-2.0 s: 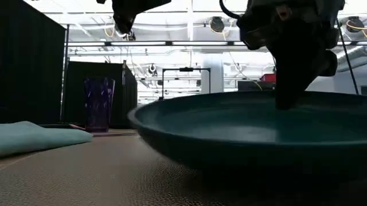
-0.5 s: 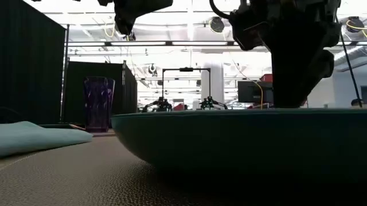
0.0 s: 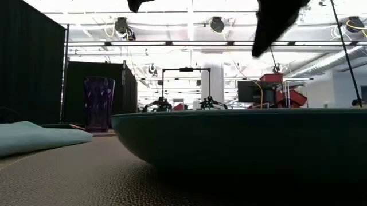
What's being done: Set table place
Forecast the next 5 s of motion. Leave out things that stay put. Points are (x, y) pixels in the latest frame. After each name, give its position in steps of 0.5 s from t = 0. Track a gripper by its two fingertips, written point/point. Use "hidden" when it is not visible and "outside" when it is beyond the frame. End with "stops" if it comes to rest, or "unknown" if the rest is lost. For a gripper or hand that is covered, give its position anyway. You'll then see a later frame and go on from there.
left gripper: (132, 11)/(136, 13) (120, 38)/(126, 39) (89, 61)/(96, 62) (109, 48)/(118, 45) (108, 35)/(116, 30) (96, 43)/(106, 42) (122, 53)/(130, 49) (126, 60)/(132, 57) (130, 66)/(135, 64) (153, 92)/(157, 91) (163, 111)/(168, 110)
right gripper: (254, 57)/(258, 57) (269, 22)/(273, 23) (272, 9)/(278, 13) (270, 11)/(276, 14) (270, 11)/(275, 14) (270, 11)/(275, 14) (268, 11)/(274, 14) (273, 24)/(278, 27) (277, 38)/(281, 40) (277, 40)/(281, 42) (276, 41)/(281, 43)

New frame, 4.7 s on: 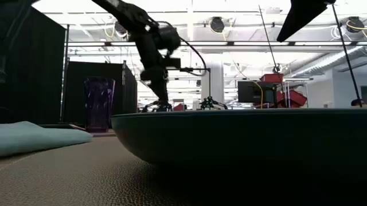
fork with teal handle: hidden hidden hidden hidden hidden hidden hidden hidden hidden (162, 43) (131, 1)
left gripper: (163, 104)/(167, 103) (163, 116)/(168, 114) (162, 127)/(169, 126) (160, 130)/(168, 129) (161, 130)/(167, 129) (160, 131)/(163, 130) (157, 131)/(161, 131) (158, 128)/(162, 127) (170, 102)/(174, 101) (181, 72)/(185, 71) outside
right gripper: (276, 40)/(281, 42) (276, 41)/(281, 43) (276, 42)/(280, 44) (277, 42)/(282, 44) (276, 42)/(281, 45) (276, 42)/(281, 45) (275, 42)/(280, 45) (275, 42)/(279, 45) (277, 43)/(282, 46) (284, 44)/(289, 46) (286, 41)/(292, 44)

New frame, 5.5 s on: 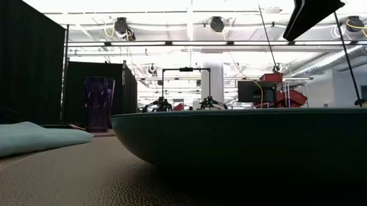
fork with teal handle: hidden (22, 69) (27, 96) (28, 123) (25, 130) (25, 131) (29, 131) stops
left gripper: outside (1, 66)/(7, 68) (4, 96)/(10, 96) (3, 125)/(11, 125) (1, 131)/(10, 131) (1, 129)/(13, 129) (8, 117)/(24, 117) (32, 110)/(43, 109) (56, 103)/(62, 102) (70, 112)/(75, 111) (81, 125)/(85, 124)
right gripper: (283, 38)/(290, 41) (287, 36)/(297, 38) (290, 36)/(302, 38) (291, 37)/(303, 38) (291, 37)/(303, 38) (291, 37)/(303, 38) (285, 38)/(297, 39) (258, 43)/(266, 45) (231, 49)/(236, 51) (228, 53)/(232, 56) (231, 58)/(235, 60)

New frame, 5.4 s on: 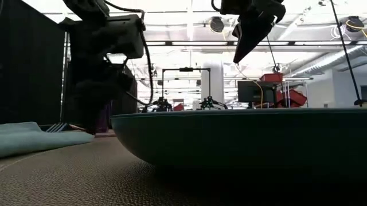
teal plate: (264, 144) (264, 144) (264, 144) (264, 144) (264, 144) (264, 144) (264, 144) (264, 144) (283, 144) (308, 144) (318, 144)
round brown leather placemat: (198, 171) (198, 171) (198, 171) (198, 171) (198, 171) (198, 171) (198, 171) (198, 171) (218, 173) (246, 174) (257, 175)
left gripper: (89, 135)/(94, 134) (120, 135)/(125, 134) (157, 134)/(161, 133) (202, 113)/(206, 112) (185, 66)/(188, 64) (131, 38)/(135, 36) (113, 40)/(117, 39) (95, 42)/(99, 41) (88, 43)/(91, 42) (86, 41)/(90, 41) (85, 41)/(89, 39)
right gripper: (233, 62)/(237, 64) (260, 41)/(264, 43) (283, 34)/(287, 36) (282, 70)/(287, 71) (255, 85)/(261, 87) (226, 98)/(233, 100) (216, 114)/(222, 115) (205, 130)/(212, 131) (225, 138)/(232, 139) (257, 139)/(264, 140) (272, 127)/(278, 127)

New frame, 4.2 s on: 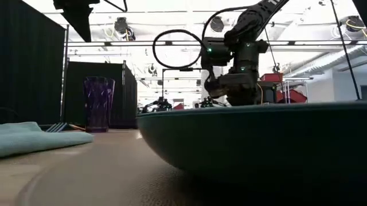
teal plate: (298, 144) (315, 144) (318, 144) (318, 144) (306, 144) (297, 144) (297, 144) (288, 144) (255, 143) (248, 141) (248, 141)
round brown leather placemat: (235, 174) (253, 174) (257, 175) (257, 175) (242, 175) (231, 175) (231, 175) (220, 175) (198, 171) (208, 168) (208, 168)
right gripper: (241, 139)/(247, 140) (269, 139)/(275, 140) (270, 115)/(275, 115) (273, 119)/(279, 119) (264, 133)/(270, 133) (237, 132)/(244, 132) (259, 140)/(266, 140) (256, 143)/(263, 143) (224, 139)/(230, 139) (205, 116)/(211, 116) (236, 113)/(240, 113)

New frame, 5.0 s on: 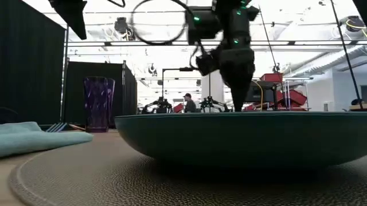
left gripper: (82, 40)/(86, 39) (85, 38)/(89, 37) (88, 38)/(92, 37) (88, 37)/(92, 36) (87, 36)/(91, 34) (87, 32)/(91, 31) (86, 31)/(90, 30) (88, 31)/(92, 29) (90, 30)/(94, 28) stops
right gripper: (236, 113)/(240, 113) (259, 127)/(270, 128) (268, 131)/(286, 132) (269, 131)/(288, 132) (271, 133)/(289, 134) (276, 134)/(285, 135) (296, 136)/(302, 136) (300, 130)/(306, 131) (299, 123)/(305, 124) (301, 123)/(306, 124) (305, 134)/(310, 135)

